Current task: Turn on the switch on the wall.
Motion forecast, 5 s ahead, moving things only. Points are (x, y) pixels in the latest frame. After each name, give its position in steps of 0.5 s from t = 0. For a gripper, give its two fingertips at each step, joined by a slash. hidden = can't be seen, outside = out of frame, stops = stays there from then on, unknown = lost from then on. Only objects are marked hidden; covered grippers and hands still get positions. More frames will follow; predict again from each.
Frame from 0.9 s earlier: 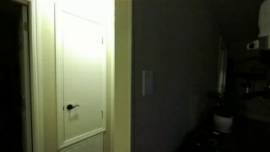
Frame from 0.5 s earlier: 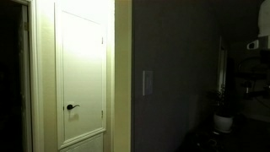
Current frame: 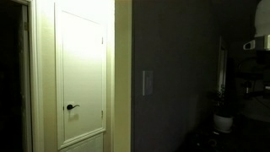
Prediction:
gripper: outside/(268, 95) (246, 89)/(243, 95) (222, 91)/(214, 94) (210, 91)/(202, 94) (209, 91)/(201, 94) (195, 91)/(186, 94) (179, 88)/(171, 88) (165, 88)/(163, 88) (159, 84)/(159, 84) (155, 83)/(155, 83) (153, 84)/(152, 84)

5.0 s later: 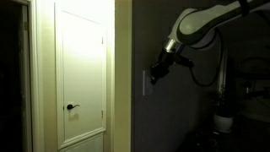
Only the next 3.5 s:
gripper: (153, 84)/(152, 84) (153, 84)/(152, 84) (153, 84)/(152, 84) (153, 84)/(152, 84) (153, 84)/(152, 84) (153, 84)/(152, 84) (161, 88)/(160, 88) (185, 94)/(184, 94)

